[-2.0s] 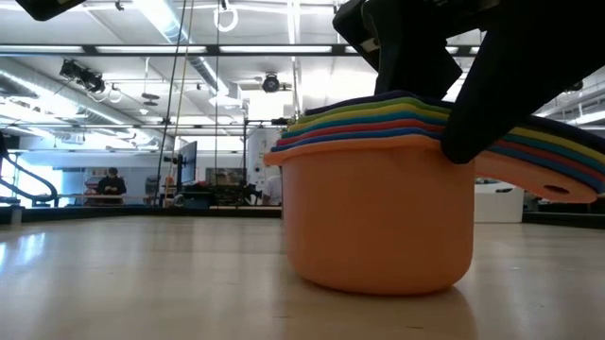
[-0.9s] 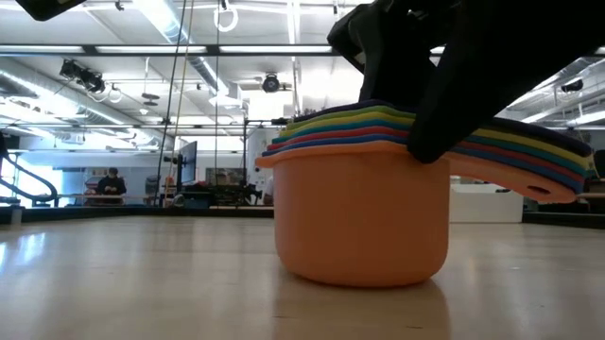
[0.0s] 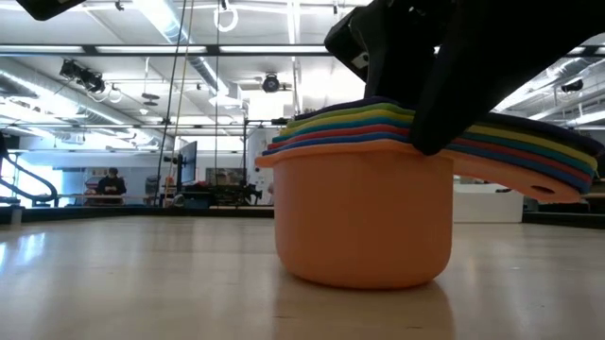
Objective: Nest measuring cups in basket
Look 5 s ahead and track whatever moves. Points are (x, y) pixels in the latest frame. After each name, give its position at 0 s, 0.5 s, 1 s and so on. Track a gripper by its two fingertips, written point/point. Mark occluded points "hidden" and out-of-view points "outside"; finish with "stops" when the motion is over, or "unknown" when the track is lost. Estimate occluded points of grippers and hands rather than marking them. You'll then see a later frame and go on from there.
stack of colorful measuring cups: (389, 186) (389, 186) (398, 186) (389, 188) (379, 191) (373, 191) (370, 191) (369, 191) (367, 191) (364, 190) (361, 190)
robot's right gripper: (430, 157)/(377, 161) (429, 156)/(385, 161) (467, 150)/(395, 162) (444, 170)/(382, 168) (420, 201)/(373, 181) (397, 200)/(358, 178) (389, 195)/(360, 179) (390, 196)/(362, 181) (392, 195)/(362, 181) (387, 181)/(357, 170) (383, 178)/(358, 169)

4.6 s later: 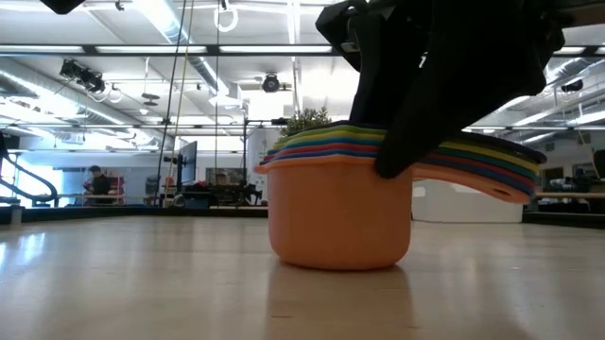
robot's right gripper: (388, 181)/(359, 170) (382, 177)/(357, 169) (397, 181)/(357, 169) (417, 170)/(368, 157) (426, 104)/(372, 94) (446, 83)/(394, 69) (452, 103)/(399, 79) (437, 120)/(381, 104) (449, 150)/(385, 122) (438, 195)/(378, 158) (411, 199)/(368, 172)

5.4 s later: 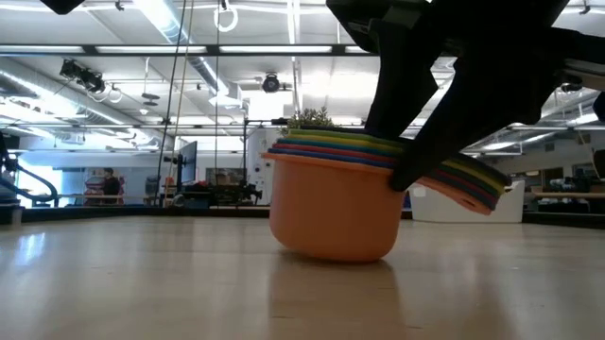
stack of colorful measuring cups: (356, 190) (352, 189) (354, 189) (360, 188) (357, 187) (337, 180) (322, 179) (315, 185) (309, 190) stops
robot's right gripper: (395, 190)/(369, 174) (393, 189)/(367, 173) (393, 183)/(368, 168) (401, 175)/(375, 161) (400, 173)/(376, 160) (376, 158)/(370, 155) (356, 110)/(347, 106) (375, 105)/(350, 99) (360, 87)/(326, 77) outside/(337, 5) outside/(370, 1)

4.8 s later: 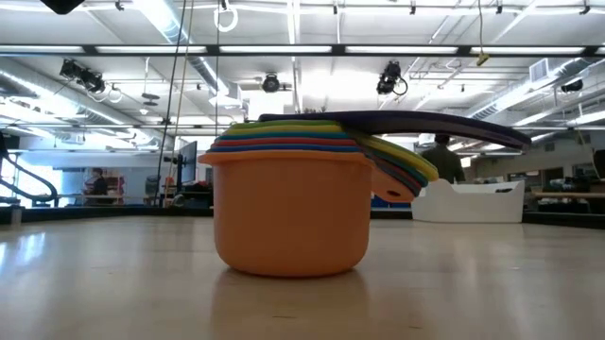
robot's right gripper: outside (383, 48)/(383, 48) (464, 175)/(464, 175) (425, 197)/(425, 197) (406, 198)/(406, 198) (477, 163)/(458, 164) (521, 130)/(431, 135) (451, 82)/(375, 68) (465, 40)/(379, 25) (450, 34)/(370, 36) (408, 54)/(347, 47)

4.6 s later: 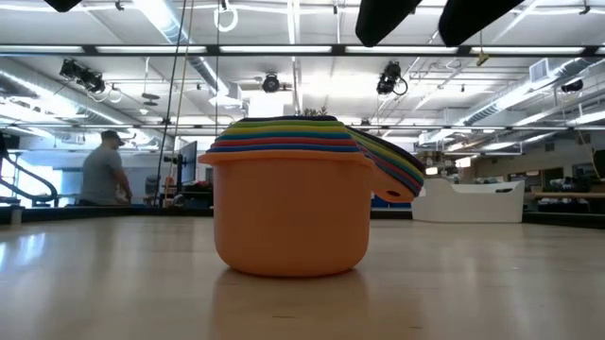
robot's right gripper: (445, 36)/(367, 38) (405, 56)/(345, 48) (401, 53)/(342, 46) (408, 93)/(345, 75) (390, 91)/(326, 59) (423, 133)/(316, 61) (414, 184)/(320, 94) (393, 206)/(304, 118) (401, 246)/(314, 163) (382, 249)/(299, 172) (371, 238)/(299, 170)

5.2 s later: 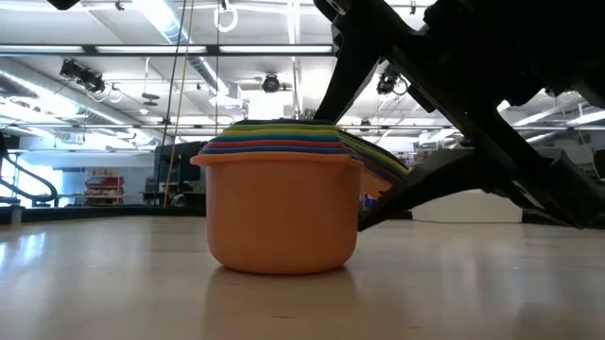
stack of colorful measuring cups: (292, 193) (282, 188) (273, 184) (264, 179) (260, 175) (261, 175) (281, 158) (325, 106) (368, 61) (418, 101) (440, 100)
robot's left gripper: outside outside outside outside outside outside outside outside (152, 21)/outside (181, 39)/(176, 23) (226, 53)/(228, 39)
robot's right gripper: (361, 229)/(299, 169) (338, 208)/(299, 167) (333, 203)/(300, 168) (328, 199)/(299, 167) (322, 193)/(294, 160) (321, 190)/(294, 159) (331, 185)/(304, 155) (356, 103)/(336, 82) (397, 66)/(380, 56) (434, 93)/(420, 88) (455, 93)/(442, 92)

